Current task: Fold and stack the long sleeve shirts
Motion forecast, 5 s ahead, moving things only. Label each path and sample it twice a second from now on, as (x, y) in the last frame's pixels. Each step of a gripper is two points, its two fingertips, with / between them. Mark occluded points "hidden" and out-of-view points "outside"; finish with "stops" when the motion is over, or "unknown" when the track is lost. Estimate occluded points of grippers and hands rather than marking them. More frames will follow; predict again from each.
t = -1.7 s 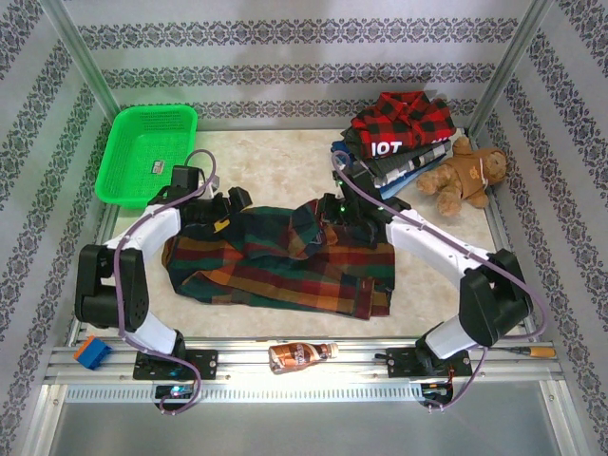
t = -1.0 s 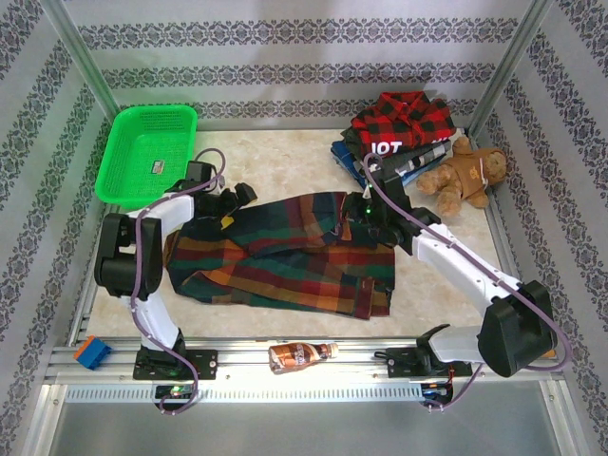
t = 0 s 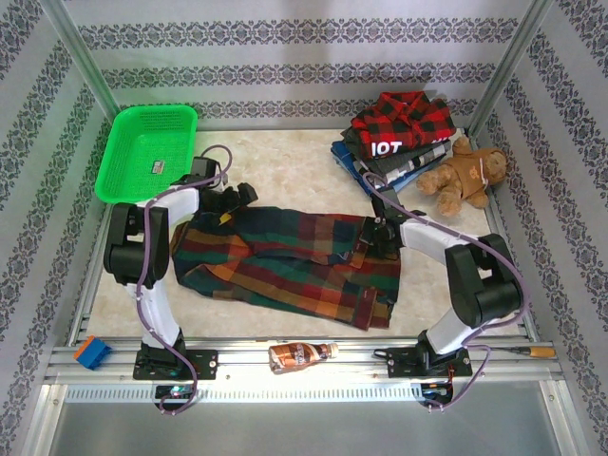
green and red plaid shirt: (289, 263) (292, 261) (292, 260) (295, 252) (288, 240) (273, 234) stops
robot's left gripper: (230, 215)/(253, 200) (228, 191)/(252, 178) (224, 235)/(234, 230) (231, 231)/(238, 228) (250, 183)/(255, 180) (256, 165)/(263, 161) (246, 139)/(262, 125) (215, 221)/(239, 208) (212, 297)/(232, 284) (213, 313)/(231, 302) (221, 314)/(236, 304)
robot's right gripper: (368, 238)/(369, 238) (371, 233)/(386, 240) (346, 240)/(355, 242) (345, 248)/(352, 250) (321, 260)/(327, 262) (289, 271)/(295, 275) (295, 248)/(311, 256) (325, 276)/(347, 283) (320, 290)/(339, 294) (318, 293)/(335, 296) (319, 295)/(335, 298)

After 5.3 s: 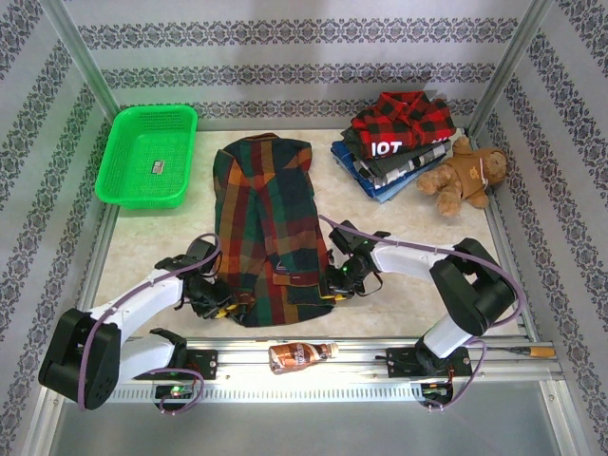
green and red plaid shirt: (270, 233) (269, 220) (267, 195) (268, 180) (267, 178) (267, 178) (268, 178) (272, 180) (283, 195) (294, 220) (293, 226)
robot's left gripper: (227, 311)/(233, 307) (235, 279)/(235, 279) (236, 224)/(237, 224) (222, 189)/(222, 188) (220, 193)/(221, 193) (209, 151)/(222, 135) (247, 177)/(262, 167) (251, 206)/(265, 197) (248, 210)/(262, 205) (249, 204)/(267, 198) (210, 198)/(229, 184)
robot's right gripper: (323, 296)/(330, 297) (315, 275)/(315, 275) (313, 225)/(313, 225) (316, 186)/(316, 186) (308, 176)/(308, 176) (303, 121)/(313, 137) (306, 155)/(319, 164) (299, 194)/(308, 198) (296, 226)/(304, 231) (253, 259)/(265, 275) (262, 188)/(279, 201)

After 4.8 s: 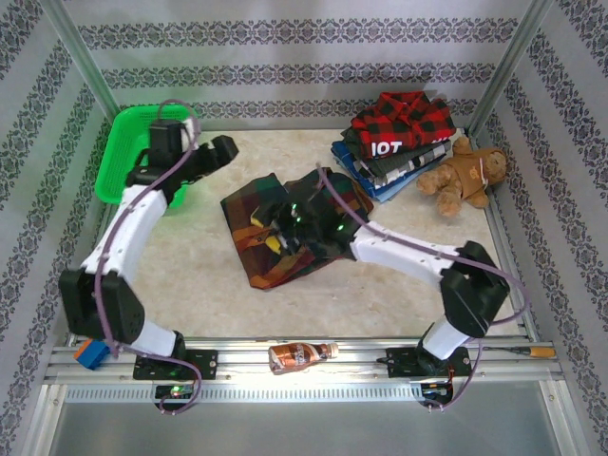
green and red plaid shirt: (293, 226) (294, 226) (295, 226) (291, 227) (263, 230) (237, 234) (252, 238) (267, 242) (276, 249) (279, 257) (279, 261)
robot's left gripper: (215, 162)/(236, 150) (223, 255)/(235, 238) (233, 253)/(243, 237) (244, 238)/(248, 232) (228, 221)/(230, 219) (183, 210)/(186, 210) (230, 213)/(232, 214) (269, 228)/(271, 230) (282, 237)/(285, 239) (287, 248)/(291, 250) (286, 251)/(290, 252)
robot's right gripper: (255, 221)/(267, 240) (284, 211)/(289, 211) (292, 221)/(296, 221) (300, 220)/(302, 220) (286, 228)/(287, 228) (309, 205)/(315, 208) (334, 227)/(341, 230) (332, 234)/(338, 237) stops

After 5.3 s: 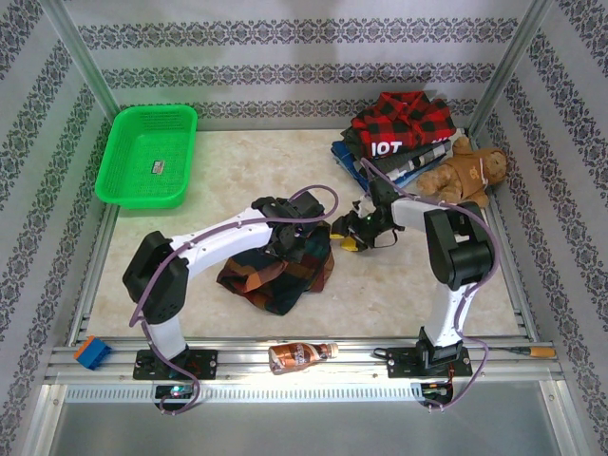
green and red plaid shirt: (279, 261) (279, 261) (281, 265) (283, 267) (285, 267) (285, 267) (286, 267) (288, 267) (287, 267) (291, 271) (292, 271)
robot's left gripper: (286, 253)/(288, 254) (285, 254)/(287, 255) (286, 260)/(288, 261) (295, 271)/(297, 272) (305, 268)/(321, 269) (281, 220)/(302, 215) (255, 272)/(260, 271) (267, 290)/(274, 289) (237, 255)/(242, 253) (256, 280)/(258, 279) (258, 286)/(263, 284)
robot's right gripper: (330, 236)/(340, 245) (320, 242)/(329, 250) (322, 247)/(322, 247) (322, 245)/(322, 246) (319, 242)/(323, 246) (356, 206)/(367, 219) (306, 227)/(308, 228) (309, 223)/(315, 226) (276, 261)/(279, 262) (285, 306)/(288, 307) (291, 301)/(306, 303)

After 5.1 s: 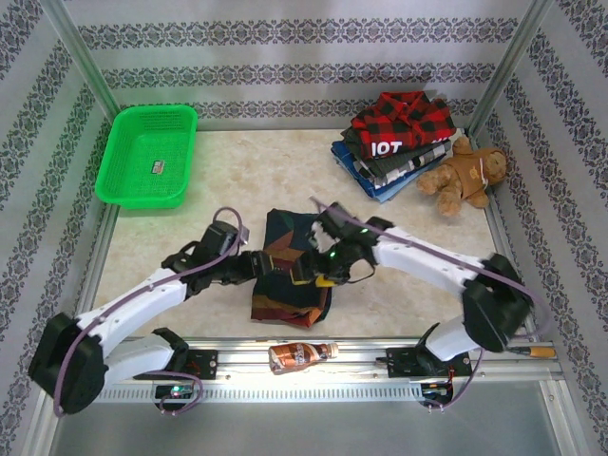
green and red plaid shirt: (293, 271) (294, 271) (313, 259) (361, 228) (364, 225) (338, 240) (313, 256) (306, 257) (303, 250) (290, 244) (282, 251)
robot's left gripper: (258, 271)/(270, 266) (269, 234)/(296, 231) (263, 241)/(290, 237) (240, 213)/(268, 208) (239, 196)/(267, 192) (217, 220)/(246, 211) (222, 241)/(247, 226) (233, 253)/(252, 236) (262, 236)/(265, 233) (280, 208)/(284, 207) (295, 212)/(300, 211)
robot's right gripper: (296, 281)/(317, 284) (325, 267)/(355, 267) (321, 268)/(342, 269) (353, 234)/(353, 234) (404, 189)/(404, 188) (308, 259)/(316, 254) (255, 247)/(283, 249) (306, 230)/(321, 236) (324, 260)/(325, 261) (288, 263)/(289, 264) (263, 249)/(270, 266)

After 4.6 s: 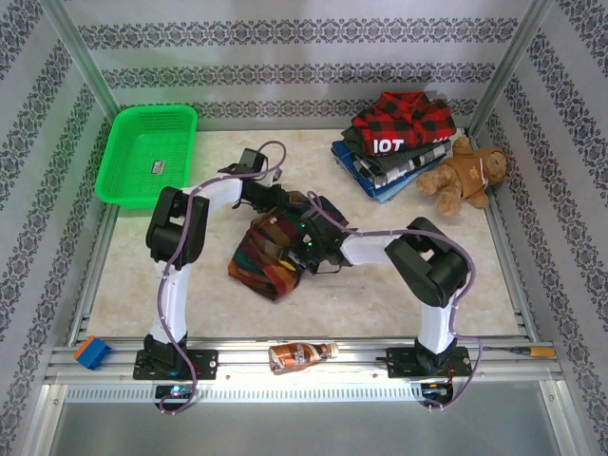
green and red plaid shirt: (286, 243) (281, 253) (281, 253) (279, 253) (273, 255) (283, 236) (328, 153) (351, 132) (368, 128) (385, 124) (397, 117)
robot's left gripper: (284, 207)/(288, 206) (293, 211)/(301, 210) (260, 184)/(278, 178) (233, 249)/(249, 240) (231, 269)/(245, 260) (228, 259)/(248, 248) (223, 193)/(247, 184) (226, 188)/(251, 180) (222, 177)/(247, 170) (223, 173)/(247, 165) (208, 175)/(234, 164)
robot's right gripper: (281, 263)/(282, 264) (270, 243)/(279, 263) (311, 217)/(333, 229) (319, 236)/(340, 234) (296, 240)/(312, 235) (310, 223)/(311, 223) (337, 128)/(339, 127) (359, 93)/(361, 92) (396, 89)/(398, 88) (431, 104)/(432, 104) (431, 101)/(463, 103)

